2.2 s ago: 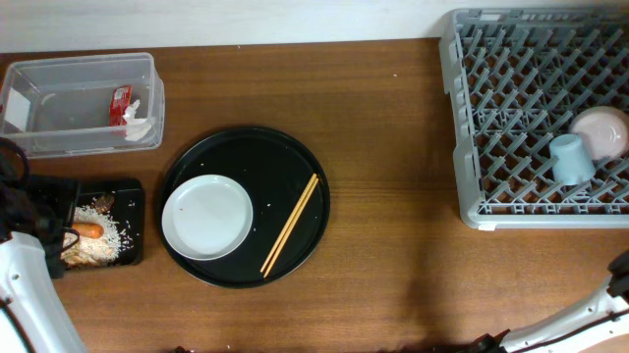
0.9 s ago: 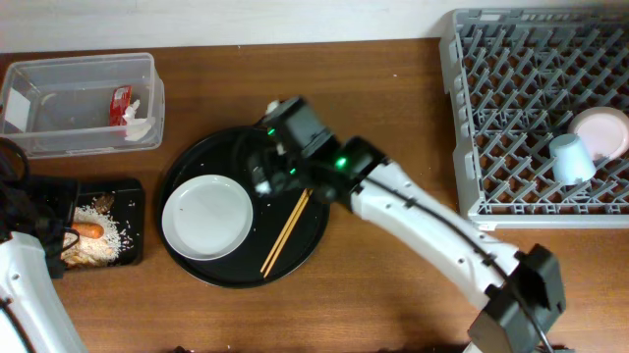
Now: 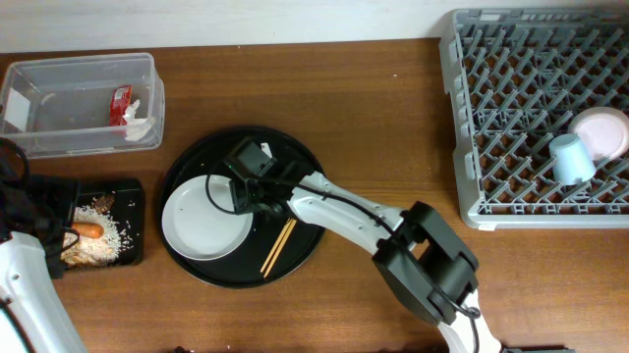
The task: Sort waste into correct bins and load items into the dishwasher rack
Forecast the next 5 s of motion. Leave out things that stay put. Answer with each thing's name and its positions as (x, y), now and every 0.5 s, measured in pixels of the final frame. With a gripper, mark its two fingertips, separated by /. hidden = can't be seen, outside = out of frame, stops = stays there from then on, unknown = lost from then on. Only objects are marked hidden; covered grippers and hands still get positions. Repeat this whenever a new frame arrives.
white plate: (207, 217) (206, 217) (204, 218) (213, 218) (300, 87) (527, 44) (562, 47) (554, 60) (546, 74) (540, 84) (540, 84)
robot's right gripper: (235, 201)/(260, 196) (234, 216)/(254, 212) (244, 216)/(249, 215) (257, 208)/(257, 208) (359, 88)/(359, 88) (574, 62)/(574, 62) (610, 50)/(611, 50) (620, 51)/(620, 51) (578, 50)/(579, 49) (559, 53)/(614, 63) (383, 109)/(418, 123)

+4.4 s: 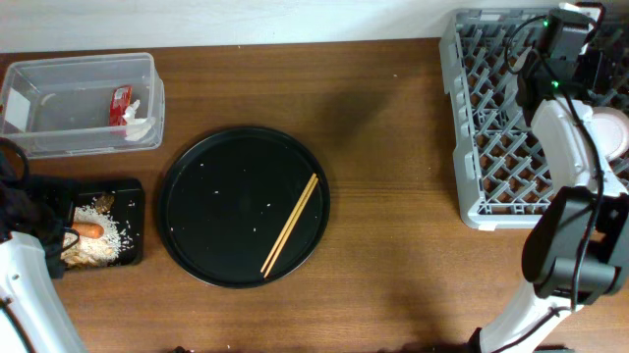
robot's right gripper: (566, 51)/(619, 57) (410, 96)/(445, 112) (282, 171)/(329, 182) (273, 206)/(307, 215) (267, 202)/(299, 211) (266, 203)/(298, 212) (264, 204)/(295, 213) (268, 204)/(296, 212) (271, 205)/(299, 212) (282, 208)/(302, 212) (290, 208)/(301, 210)

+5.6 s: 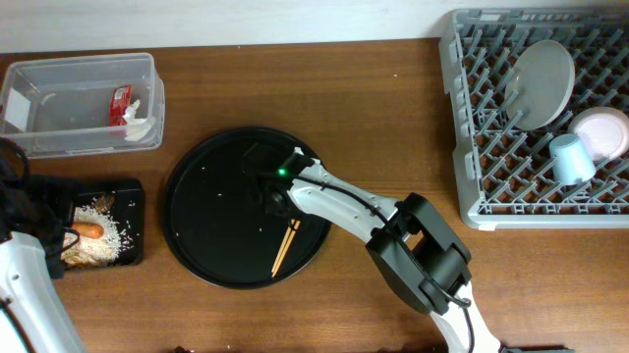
wooden chopstick: (297, 226) (309, 191) (374, 123) (521, 76) hidden hidden hidden hidden hidden hidden hidden
robot's right gripper: (297, 210)/(299, 210) (307, 180)/(307, 180) (371, 124)/(372, 124) (523, 60)/(523, 60) (488, 68)/(494, 68) (450, 80)/(472, 85) (310, 139)/(347, 142) (240, 189)/(286, 188) (277, 190)/(299, 192) (278, 204)/(294, 205) (287, 207)/(291, 207)

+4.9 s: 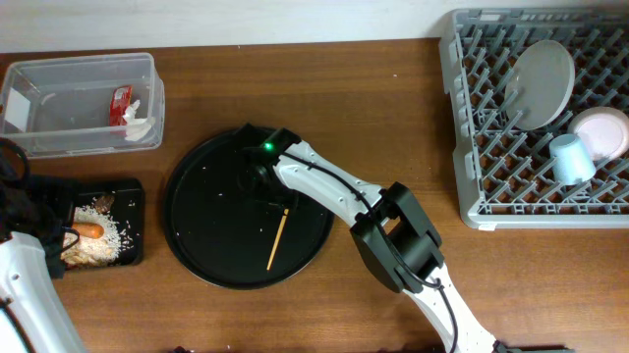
wooden chopstick: (284, 217) (290, 213) (414, 85) (505, 67) hidden hidden hidden hidden hidden hidden hidden
robot's right gripper: (282, 206)/(292, 207) (291, 201)/(292, 201) (410, 76)/(410, 76) (502, 55)/(503, 55) (467, 75)/(510, 78) (468, 82)/(514, 94) (431, 204)/(482, 205) (436, 218)/(488, 219) (415, 200)/(460, 188) (416, 237)/(466, 209) (424, 219)/(476, 199)

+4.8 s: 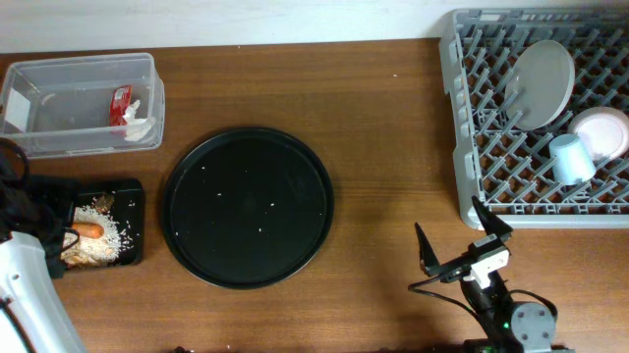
robot's left gripper: (56, 258)/(67, 199) (56, 258)/(68, 199) (56, 258)/(68, 199) (56, 258)/(68, 199) (63, 272)/(77, 214) (136, 250)/(154, 207) (158, 248)/(187, 221) (155, 236)/(200, 223) (157, 230)/(204, 220) stops
robot's right gripper: (419, 223)/(471, 199) (434, 219)/(486, 209) stops

